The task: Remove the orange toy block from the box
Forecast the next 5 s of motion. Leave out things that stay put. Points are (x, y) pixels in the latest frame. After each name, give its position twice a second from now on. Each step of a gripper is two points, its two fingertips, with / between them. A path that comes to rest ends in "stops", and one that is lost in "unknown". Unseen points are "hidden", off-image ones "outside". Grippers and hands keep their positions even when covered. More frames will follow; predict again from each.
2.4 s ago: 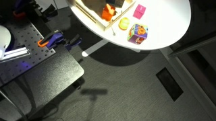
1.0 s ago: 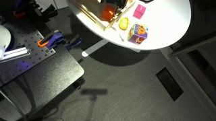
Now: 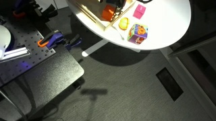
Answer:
orange toy block: (109, 12) (109, 12) (108, 12) (112, 9) (116, 5) (124, 5) (128, 11) (132, 16) stops
black robot gripper: (114, 13)/(101, 2) (114, 15)/(102, 3) (113, 16)/(104, 7) (116, 12)/(108, 5) (121, 8)/(113, 1) (129, 8)/(120, 1) (132, 10)/(122, 1) (135, 13)/(123, 2) outside outside outside

